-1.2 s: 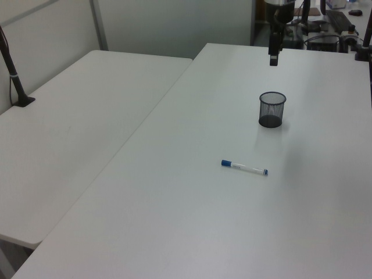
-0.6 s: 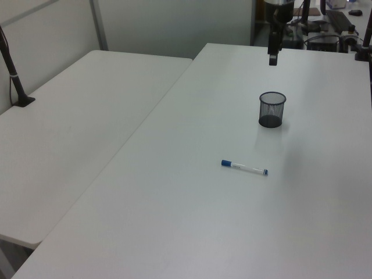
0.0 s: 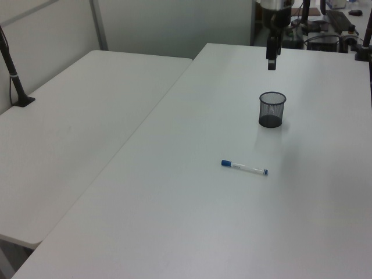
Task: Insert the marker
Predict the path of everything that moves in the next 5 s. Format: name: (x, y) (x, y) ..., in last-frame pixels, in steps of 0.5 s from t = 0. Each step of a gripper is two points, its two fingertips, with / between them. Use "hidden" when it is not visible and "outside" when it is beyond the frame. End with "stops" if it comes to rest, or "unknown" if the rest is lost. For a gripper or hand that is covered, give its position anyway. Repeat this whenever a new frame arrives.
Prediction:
white marker with blue cap: (245, 167) (245, 167) (245, 167) (245, 167) (245, 167) (242, 163) (240, 159) (241, 112) (258, 81) (267, 78) (267, 82)
gripper: (277, 55)/(272, 69) (264, 87)/(261, 101) (248, 122)/(242, 138) (242, 145)/(236, 162) (238, 151)/(230, 167) (234, 159)/(232, 163) (229, 156)/(227, 159) (228, 99)/(226, 101) (250, 69)/(247, 71) (261, 72)/(258, 74) (258, 74)/(256, 76)

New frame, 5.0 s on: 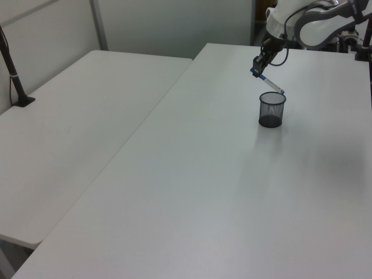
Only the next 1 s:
white marker with blue cap: (267, 81) (267, 95) (268, 103)
gripper: (259, 74)/(256, 76) (253, 84)/(250, 87) (249, 76)/(236, 86)

